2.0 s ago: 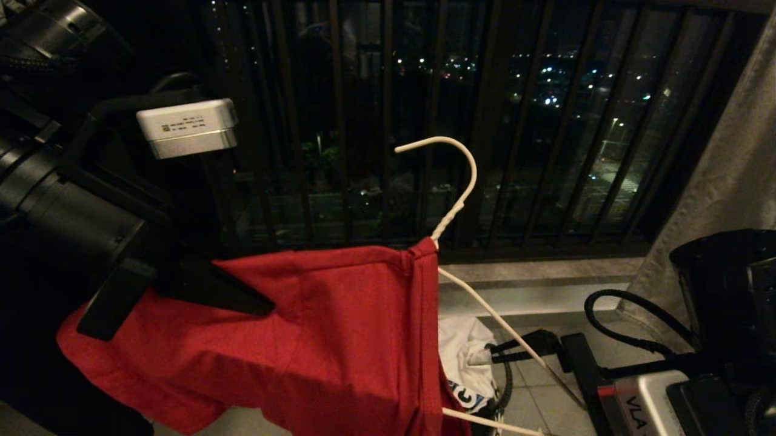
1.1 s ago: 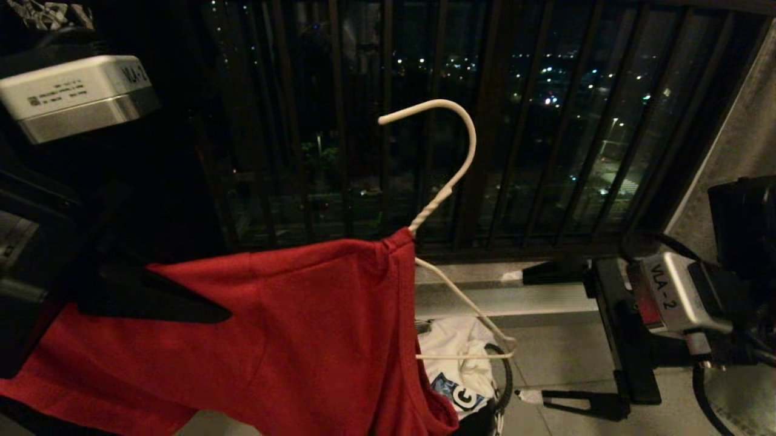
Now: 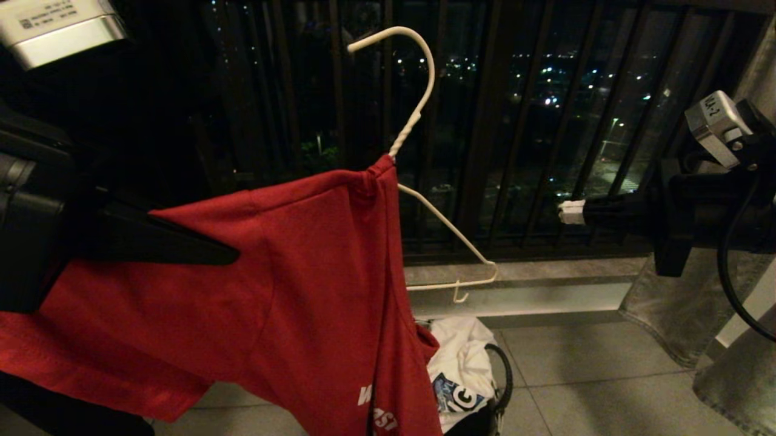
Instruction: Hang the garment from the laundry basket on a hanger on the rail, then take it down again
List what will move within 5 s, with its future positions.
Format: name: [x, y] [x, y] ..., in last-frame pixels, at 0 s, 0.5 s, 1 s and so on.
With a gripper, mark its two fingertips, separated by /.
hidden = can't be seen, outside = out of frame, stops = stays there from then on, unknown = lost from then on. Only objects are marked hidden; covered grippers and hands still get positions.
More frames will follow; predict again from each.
red T-shirt: [261, 317] [270, 302] [270, 295] [278, 302] [276, 304] [276, 305] [276, 310] [273, 306] [266, 296] [257, 288] [250, 281]
white wire hanger: [364, 223] [363, 190] [368, 174] [385, 184] [389, 188] [388, 189] [388, 197] [385, 191] [380, 174] [373, 161] [367, 150]
robot's left gripper: [239, 236]/[241, 241] [255, 198]/[258, 201] [253, 197]/[256, 200] [257, 217]/[259, 220] [256, 216]/[258, 220] [254, 208]/[256, 212] [255, 208]/[257, 212] [248, 199]/[250, 203] [231, 184]/[233, 188] [217, 176]/[219, 180] [206, 166]/[206, 171]
robot's right gripper: [563, 212]/[563, 211] [551, 226]/[551, 225] [551, 278]/[551, 277] [494, 301]/[494, 300] [478, 294]/[486, 291] [454, 312]/[470, 307] [451, 311]/[469, 306] [474, 286]/[493, 282] [469, 278]/[488, 283] [460, 285]/[478, 291] [457, 295]/[474, 301]

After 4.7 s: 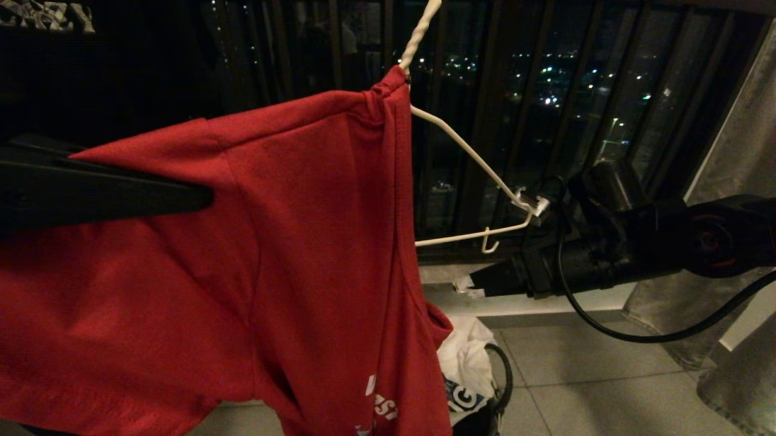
red T-shirt: [252, 285] [247, 277] [242, 269] [238, 262] [236, 256] [236, 253] [235, 250] [232, 240] [230, 236] [233, 239] [238, 245]
white wire hanger: [370, 156] [365, 145] [360, 133] [357, 122] [356, 116] [356, 111] [353, 107] [350, 93] [349, 88] [348, 94] [343, 107]
robot's left gripper: [210, 172]/[211, 176] [203, 162]/[204, 166] [192, 156]/[193, 160] [178, 134]/[178, 138] [180, 135]/[181, 138] [177, 123]/[177, 127] [176, 120]/[176, 123] [167, 103]/[167, 105] [161, 93]/[161, 95] [161, 93]/[160, 95] [152, 79]/[151, 81]
robot's right gripper: [459, 287]/[476, 293] [457, 295]/[472, 302] [464, 285]/[478, 293] [459, 292]/[473, 300] [445, 291]/[461, 303] [429, 298]/[447, 311] [418, 304]/[441, 315] [407, 312]/[438, 317] [406, 310]/[439, 314] [418, 306]/[435, 309] [438, 290]/[438, 290]

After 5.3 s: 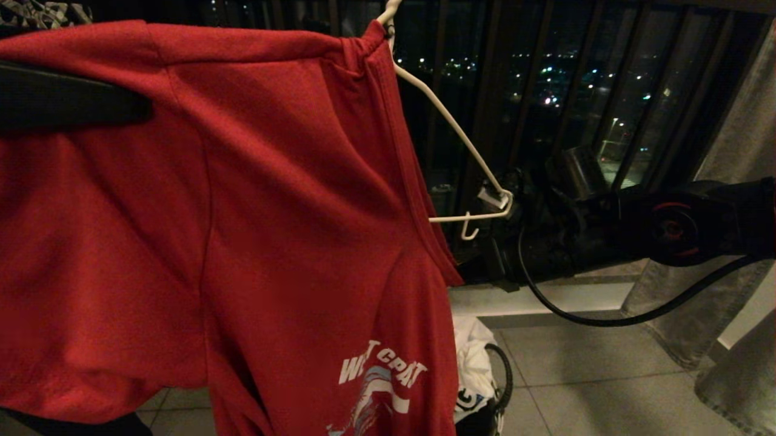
red T-shirt: [240, 248] [243, 262] [246, 276] [251, 288] [289, 287] [326, 285] [373, 283] [396, 312] [401, 339] [395, 358] [391, 366]
white wire hanger: [339, 114] [334, 178] [328, 243] [324, 302] [344, 291] [365, 281] [399, 266] [407, 283] [401, 314] [392, 341] [387, 354]
robot's left gripper: [142, 74]/[142, 76] [120, 54]/[120, 55] [121, 53]/[121, 54] [127, 59]/[127, 60] [175, 78]/[176, 79] [261, 72]/[263, 73] [305, 70]/[308, 71] [325, 159]/[328, 161] [320, 211]/[322, 213] [318, 258]/[320, 260] [310, 273]/[312, 274]
robot's right gripper: [443, 282]/[443, 282] [452, 269]/[452, 270] [455, 265]/[456, 266] [456, 264]/[456, 264] [465, 252]/[466, 253] [487, 231]/[488, 231] [519, 204]/[520, 204] [523, 201]/[524, 201] [506, 219]/[507, 219] [491, 250]/[492, 250] [480, 260]/[481, 261]

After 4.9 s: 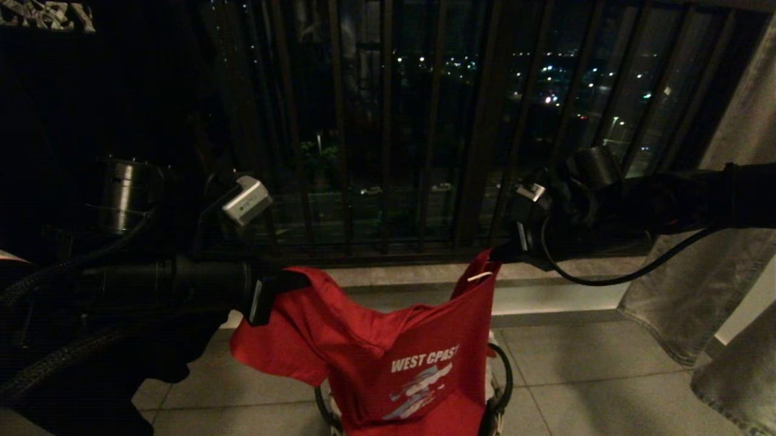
red T-shirt: [392, 366] [388, 368] [385, 370] [383, 377] [382, 384] stops
white wire hanger: [388, 354] [383, 355] [379, 357] [381, 370] [383, 385] stops
robot's left gripper: [316, 270]/[318, 271] [291, 275]/[293, 276] [292, 278]/[294, 279] [301, 305]/[303, 306] [311, 319]/[313, 320] [314, 318]/[315, 319] [312, 318]/[313, 319] [311, 323]/[312, 324] [311, 327]/[313, 328] [311, 329]/[313, 330] [309, 331]/[315, 334]
robot's right gripper: [486, 260]/[487, 261] [461, 258]/[461, 258] [448, 268]/[449, 268] [452, 289]/[453, 289] [450, 299]/[451, 299] [444, 296]/[445, 296] [436, 295]/[437, 295] [435, 296]/[436, 296] [436, 299]/[437, 299] stops

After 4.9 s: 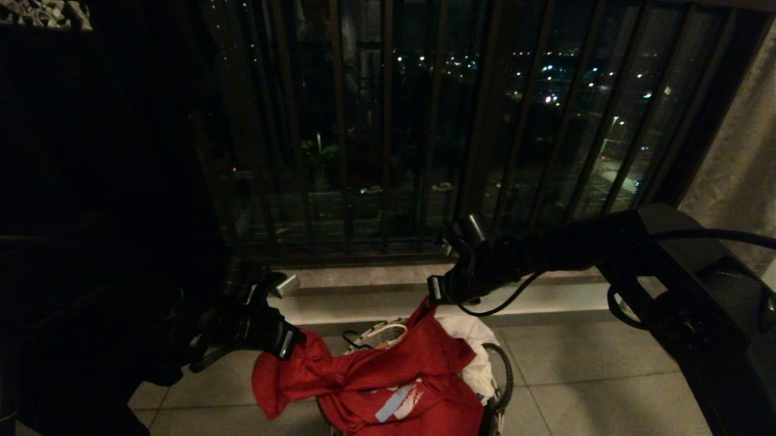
robot's left gripper: [311, 331]/[313, 332] [301, 328]/[320, 341] [275, 332]/[300, 359] [266, 328]/[295, 359] [297, 356]/[302, 362] [348, 346]/[349, 347] [352, 336]/[362, 343] [358, 313]/[383, 332] [364, 311]/[394, 334] [365, 317]/[397, 341] [368, 317]/[400, 342]

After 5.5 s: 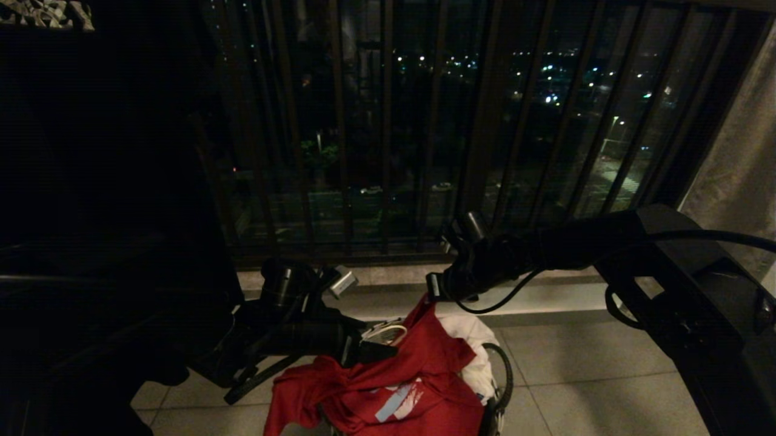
white wire hanger: [378, 384] [378, 384] [381, 379] [385, 373] [385, 371] [384, 370] [383, 364] [382, 353] [380, 344] [377, 335] [376, 326]
robot's left gripper: [369, 319]/[401, 345] [371, 313]/[402, 339] [375, 319]/[396, 336] [384, 327]/[385, 328] [384, 327]/[385, 328] [384, 324]/[385, 325] [383, 321]/[385, 322] [380, 304]/[381, 306] [378, 296]/[379, 297] [377, 290]/[378, 291] [373, 269]/[375, 270]
robot's right gripper: [434, 299]/[435, 299] [434, 299]/[435, 299] [434, 299]/[435, 299] [434, 299]/[435, 299] [434, 299]/[435, 299] [427, 299]/[442, 299] [422, 295]/[452, 296] [434, 300]/[472, 295] [426, 305]/[465, 301] [421, 305]/[457, 305] [444, 271]/[477, 272]

